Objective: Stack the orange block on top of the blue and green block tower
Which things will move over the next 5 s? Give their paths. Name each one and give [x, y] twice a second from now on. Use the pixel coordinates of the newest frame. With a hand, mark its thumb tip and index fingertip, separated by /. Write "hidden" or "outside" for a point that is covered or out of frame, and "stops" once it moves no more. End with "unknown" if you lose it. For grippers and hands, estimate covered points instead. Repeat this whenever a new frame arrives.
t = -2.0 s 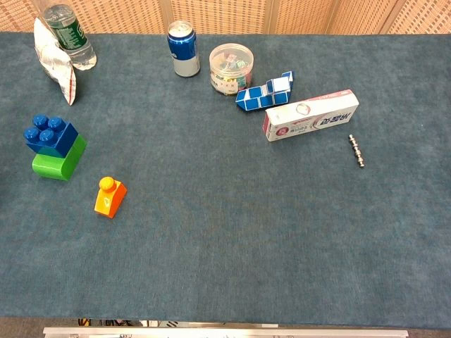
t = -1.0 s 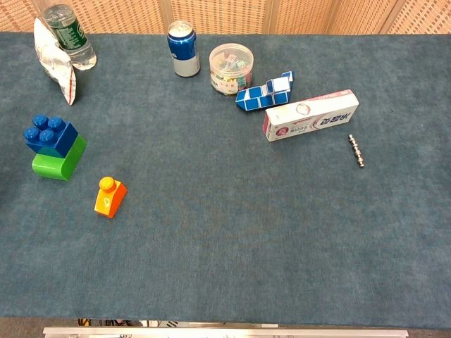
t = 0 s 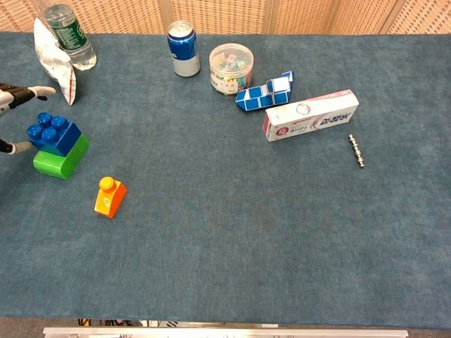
blue and green block tower: [58, 146] [83, 139] [104, 135] [110, 134] stops
orange block: [110, 197] [110, 197] [110, 197] [110, 197] [110, 197] [110, 197] [110, 197] [110, 197] [107, 197] [99, 195] [95, 195]
white five-fingered robot hand: [31, 145]/[55, 92] [60, 135]/[84, 83] [84, 130]/[109, 78] [70, 125]/[93, 69] [55, 147]/[83, 103] [64, 179]/[97, 147] [87, 195]/[122, 173] [94, 206]/[129, 190] [91, 209]/[125, 194] [80, 203]/[113, 189] [77, 199]/[104, 184]

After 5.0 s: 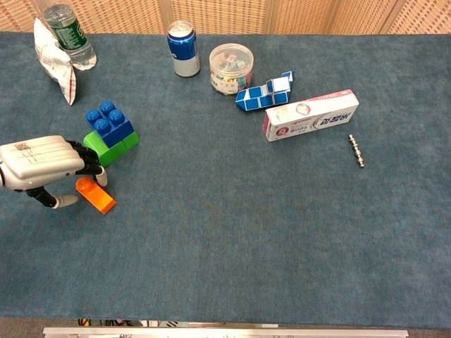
orange block: [95, 195] [95, 195] [95, 195] [97, 196] [94, 177] [94, 145] [102, 120] [105, 111] [99, 112] [99, 114] [97, 110]
white five-fingered robot hand: [77, 199]/[104, 184] [83, 198]/[105, 184] [80, 199]/[100, 184] [87, 201]/[101, 187] [84, 183]/[99, 167] [82, 151]/[99, 135] [91, 125]/[109, 111] [94, 114]/[111, 103] [88, 115]/[107, 106] [87, 116]/[107, 108] [85, 112]/[104, 104]

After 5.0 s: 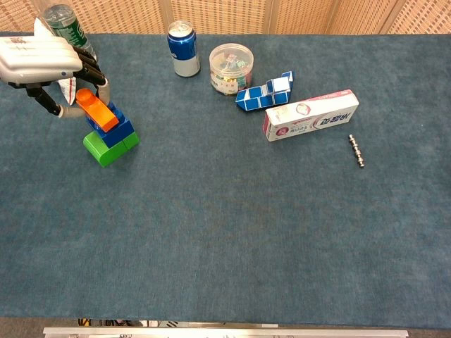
orange block: [97, 110] [92, 112] [94, 111] [95, 111] [97, 108] [92, 108] [91, 111] stops
white five-fingered robot hand: [85, 112]/[104, 104] [80, 114]/[100, 106] [83, 114]/[102, 106] [85, 114]/[103, 106] [86, 111]/[104, 101] [81, 112]/[99, 103] [80, 115]/[99, 105] [80, 114]/[98, 105] stops

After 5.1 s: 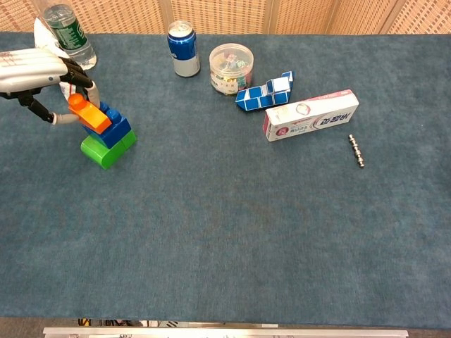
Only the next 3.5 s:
white five-fingered robot hand: [78, 118]/[95, 107] [80, 120]/[96, 109] [79, 121]/[106, 104] [76, 118]/[94, 108] [77, 118]/[94, 108] [79, 121]/[95, 109] [79, 122]/[96, 110] [77, 121]/[106, 93]

